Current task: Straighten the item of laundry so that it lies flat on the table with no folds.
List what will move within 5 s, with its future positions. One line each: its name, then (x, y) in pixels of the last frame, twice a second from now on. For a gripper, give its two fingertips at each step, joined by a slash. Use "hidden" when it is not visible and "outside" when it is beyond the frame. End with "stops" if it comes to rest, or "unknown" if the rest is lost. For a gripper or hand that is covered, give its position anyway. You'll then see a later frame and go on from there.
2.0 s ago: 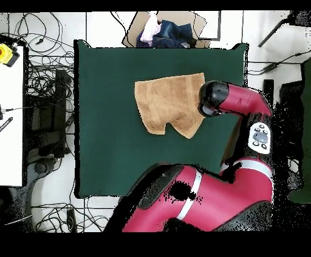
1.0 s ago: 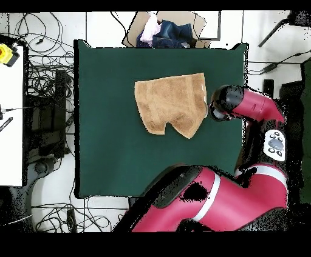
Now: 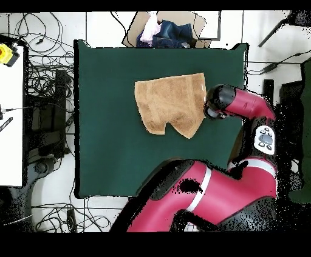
gripper: (211, 111)/(218, 115) (213, 113)/(220, 117) (222, 114)/(230, 119) (217, 106)/(226, 111) (204, 105)/(212, 109) (198, 108)/(206, 112) (195, 112)/(202, 116) (190, 111)/(198, 115) (188, 109)/(196, 113) stops

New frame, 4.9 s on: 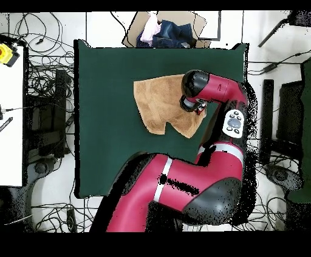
gripper: (188, 109)/(196, 113) (191, 108)/(191, 108) (191, 108)/(191, 108) (185, 111)/(185, 111) (182, 115)/(182, 115) (179, 113)/(186, 117) (179, 112)/(187, 116) (179, 104)/(187, 108) (180, 100)/(189, 104) (178, 104)/(186, 108) (172, 115)/(181, 119)

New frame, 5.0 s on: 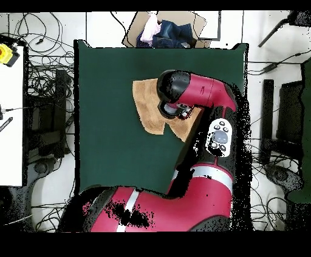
gripper: (173, 114)/(181, 118) (170, 122)/(178, 125) (170, 125)/(178, 128) (170, 124)/(178, 127) (168, 127)/(176, 130) (168, 128)/(176, 131) (171, 129)/(173, 130) (172, 129)/(172, 129) (172, 129)/(172, 129) (174, 134)/(174, 134) (185, 150)/(185, 150)

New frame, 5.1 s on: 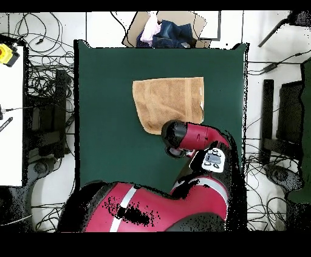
gripper: (186, 153)/(186, 153) (183, 153)/(191, 156) (185, 152)/(193, 155) (188, 151)/(195, 154) (191, 147)/(198, 150) (193, 140)/(201, 143) (196, 131)/(204, 134) (197, 121)/(205, 125) (199, 116)/(207, 120) (190, 125)/(198, 128) (190, 123)/(198, 127)

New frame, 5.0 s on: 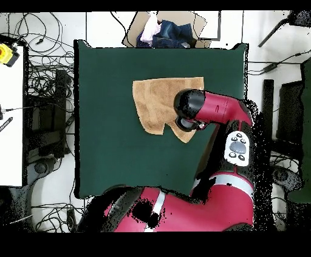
gripper: (190, 123)/(198, 127) (192, 118)/(200, 121) (189, 112)/(197, 116) (182, 112)/(190, 116) (181, 115)/(189, 119) (178, 117)/(186, 121) (173, 124)/(180, 128) (172, 123)/(180, 127) (172, 123)/(180, 127) (174, 123)/(178, 125) (176, 123)/(176, 123)

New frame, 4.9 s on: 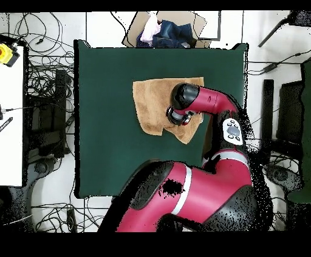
tan towel: (170, 106) (170, 107) (171, 111) (173, 121) (175, 129) (175, 132) stops
gripper: (176, 123)/(176, 123) (176, 125)/(176, 125) (178, 130)/(178, 130) (181, 142)/(181, 142) (180, 150)/(180, 150) (179, 152)/(179, 152) (179, 152)/(180, 152) (178, 152)/(186, 154) (190, 148)/(198, 151) (209, 135)/(217, 138) (221, 115)/(229, 118)

